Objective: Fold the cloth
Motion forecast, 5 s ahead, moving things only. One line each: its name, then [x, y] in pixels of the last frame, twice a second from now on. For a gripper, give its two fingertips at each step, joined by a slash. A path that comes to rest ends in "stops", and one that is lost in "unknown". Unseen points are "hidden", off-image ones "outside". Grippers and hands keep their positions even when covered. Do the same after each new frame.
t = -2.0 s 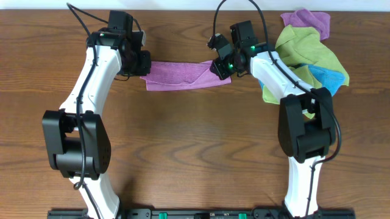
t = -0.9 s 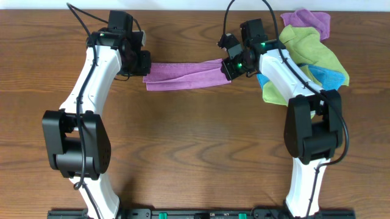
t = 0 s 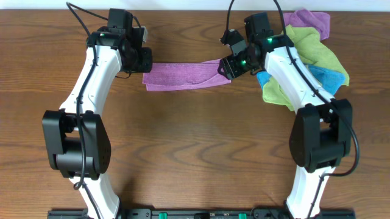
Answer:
robot's left gripper: [143, 65]/[151, 65] [144, 68]/[152, 67] [144, 68]/[152, 68] [143, 69]/[152, 69] [143, 70]/[152, 70] [157, 71]/[163, 71] [155, 83]/[155, 83] [152, 78]/[153, 78] stops
robot's right gripper: [218, 71]/[231, 65] [214, 76]/[217, 75] [215, 78]/[226, 73] [224, 78]/[224, 78] [229, 76]/[230, 75] [221, 73]/[234, 67] [228, 68]/[244, 65] [222, 76]/[239, 73] [223, 76]/[239, 76] [216, 77]/[229, 78] [217, 77]/[222, 78]

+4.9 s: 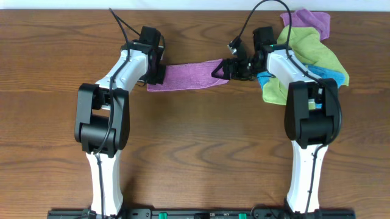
purple cloth with white tag: [188, 76] [188, 76] [185, 72] [185, 73] [182, 72] [179, 71] [175, 70] [172, 69] [173, 71] [169, 72] [162, 69]
robot's left gripper: [153, 79]/[153, 80] [154, 81]/[154, 81] [161, 80]/[161, 80] [177, 80]/[177, 80] [163, 77]/[164, 77] [159, 76]/[159, 76] [158, 76]/[158, 76] [159, 76]/[159, 76] [148, 49]/[149, 49] [100, 50]/[102, 50] [101, 61]/[102, 61]
robot's right gripper: [214, 76]/[224, 77] [219, 76]/[219, 76] [198, 63]/[198, 63] [194, 65]/[194, 65] [195, 66]/[195, 66] [194, 65]/[194, 65] [186, 61]/[186, 61] [177, 62]/[177, 62] [186, 62]/[186, 62] [177, 67]/[177, 67] [158, 73]/[158, 73]

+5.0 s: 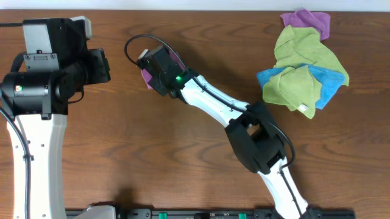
robot's left gripper: [101, 61]/[102, 61] [99, 58]/[102, 58] [89, 55]/[92, 55] [93, 56]/[95, 56] [95, 57]/[97, 56] [94, 53]/[97, 52] [115, 77]/[137, 71] [128, 78]/[142, 67] [136, 87]/[145, 72] [145, 86]/[152, 71] [150, 83]/[158, 67]
robot's right gripper: [158, 73]/[158, 73] [135, 82]/[153, 63] [160, 47]/[160, 47] [159, 71]/[159, 71] [152, 80]/[152, 80] [141, 66]/[141, 66] [168, 56]/[179, 51] [178, 59]/[196, 51] [198, 51]/[217, 46] stops

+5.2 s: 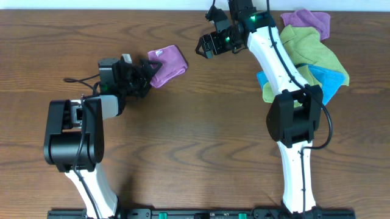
purple cloth with white tag: [166, 66] [154, 52] [117, 20] [75, 19] [79, 26] stops
robot's left gripper: [153, 80]/[161, 64] [158, 74]/[158, 74] [102, 23]/[102, 23] [67, 17]/[67, 17] [77, 35]/[77, 34] [78, 42]/[76, 23] [73, 57]/[71, 35] [43, 43]/[60, 23] [70, 54]/[107, 49] [84, 100]/[121, 100] [111, 118]/[141, 117]
robot's right gripper: [197, 50]/[215, 45] [198, 52]/[215, 47] [199, 57]/[216, 52] [199, 55]/[216, 50] [199, 56]/[216, 52] [194, 59]/[212, 54] [186, 63]/[204, 57] [191, 48]/[215, 42] [231, 44]/[265, 31] [281, 103]/[328, 89] [270, 146]/[306, 138]

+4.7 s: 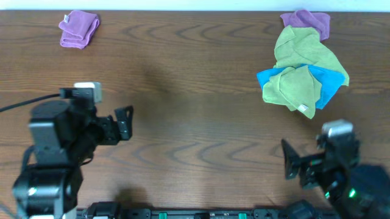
robot's left gripper: [99, 108]/[133, 108] [112, 117]/[142, 116] [113, 118]/[142, 115] [105, 129]/[137, 138] [121, 134]/[148, 146] [116, 130]/[145, 142] stops
robot's right gripper: [281, 139]/[322, 130] [269, 146]/[304, 138] [269, 159]/[303, 152] [269, 163]/[303, 156] [269, 164]/[303, 157] [269, 164]/[303, 157] [269, 164]/[303, 157] [284, 157]/[320, 156] [276, 154]/[310, 153] [271, 154]/[303, 152] [273, 154]/[305, 153]

